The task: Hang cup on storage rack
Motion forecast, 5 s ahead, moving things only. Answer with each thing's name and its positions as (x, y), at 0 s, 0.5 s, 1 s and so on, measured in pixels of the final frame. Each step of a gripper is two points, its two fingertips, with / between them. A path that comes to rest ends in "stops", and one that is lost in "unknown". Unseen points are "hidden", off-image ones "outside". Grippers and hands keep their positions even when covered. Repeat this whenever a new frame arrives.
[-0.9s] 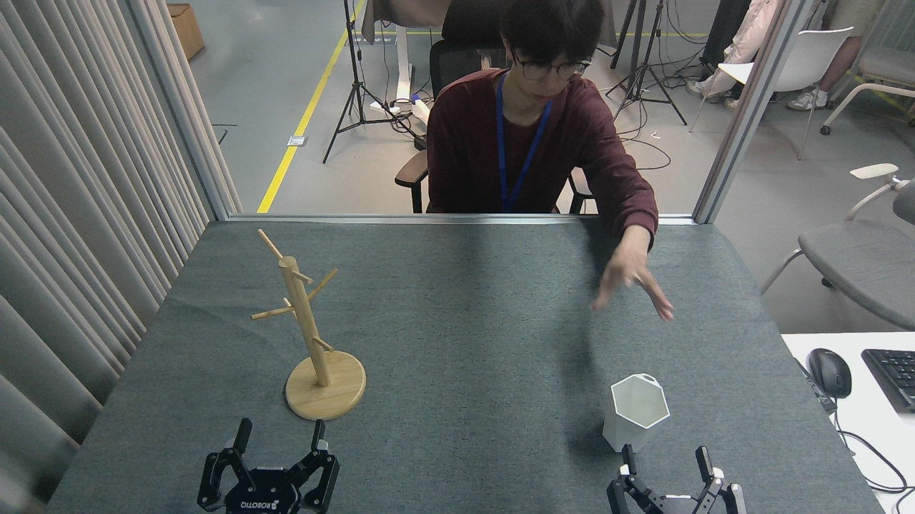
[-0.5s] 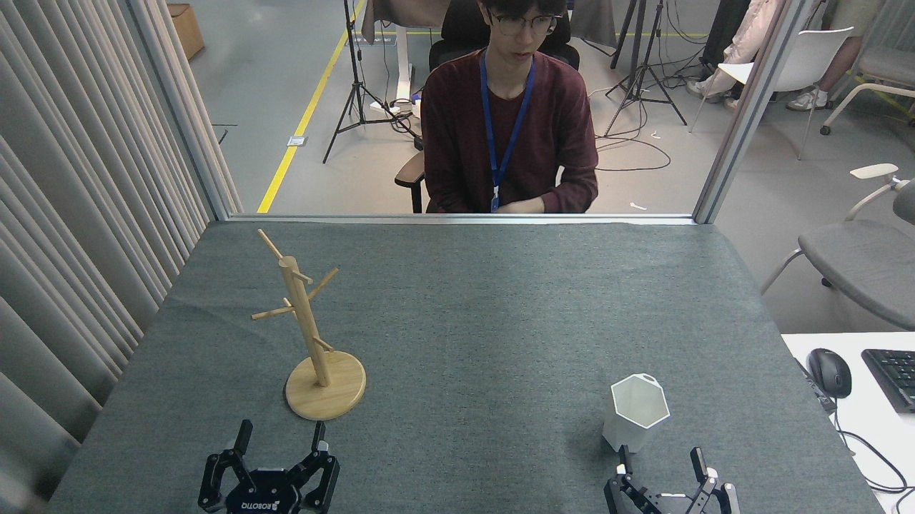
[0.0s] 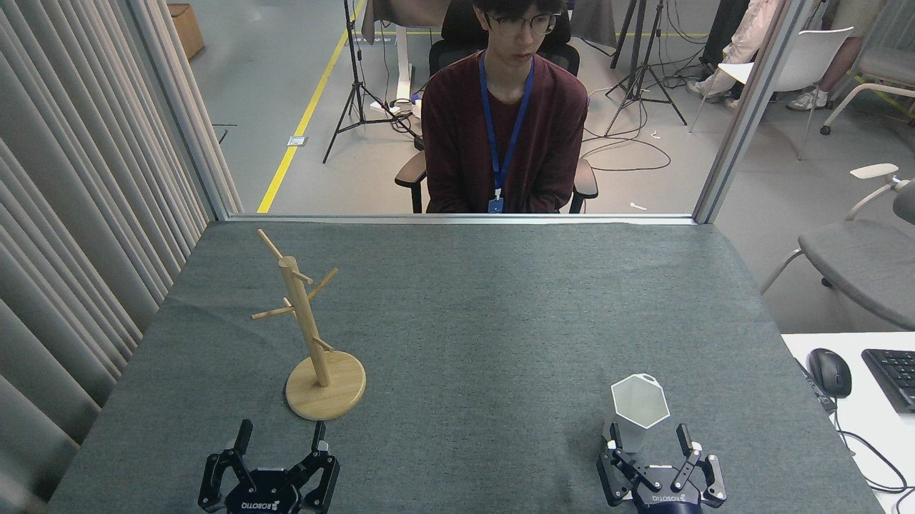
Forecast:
white hexagonal cup: (635, 413) (635, 413) (637, 409) (627, 388) (555, 356) (454, 395) (438, 425) (431, 436) (430, 432) (418, 426) (361, 405)
robot's left gripper: (253, 420)/(319, 419) (252, 420)/(318, 420) (249, 420)/(316, 419) (269, 419)/(334, 421) (404, 447)/(461, 475) (419, 436)/(474, 465) (416, 425)/(472, 453) (436, 418)/(456, 428) (435, 417)/(455, 426) (434, 416)/(455, 426) (352, 387)/(374, 392)
robot's right gripper: (676, 424)/(615, 425) (673, 411)/(614, 412) (652, 395)/(618, 396) (655, 369)/(620, 370) (562, 335)/(524, 342) (464, 382)/(425, 399) (449, 421)/(411, 442) (441, 429)/(401, 452) (463, 421)/(397, 457) (572, 343)/(498, 349) (660, 433)/(595, 431)

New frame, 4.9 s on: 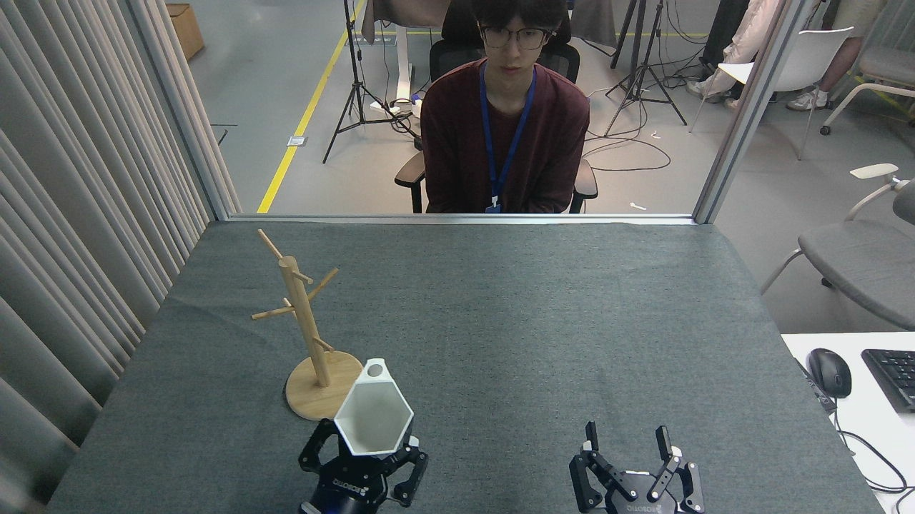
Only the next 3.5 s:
white hexagonal cup: (373, 411) (307, 377) (258, 350) (270, 343) (283, 343) stops
robot's left gripper: (379, 394)/(401, 401) (239, 366)/(265, 366) (233, 335)/(257, 337) (247, 336)/(273, 340) (237, 339)/(298, 348) (228, 397)/(292, 401) (207, 422)/(276, 421) (231, 424)/(299, 425)
robot's right gripper: (655, 425)/(591, 423) (662, 436)/(597, 435) (663, 435)/(598, 434) (662, 431)/(598, 430) (664, 432)/(599, 431) (665, 430)/(600, 429) (677, 428)/(611, 430) (693, 432)/(625, 433)

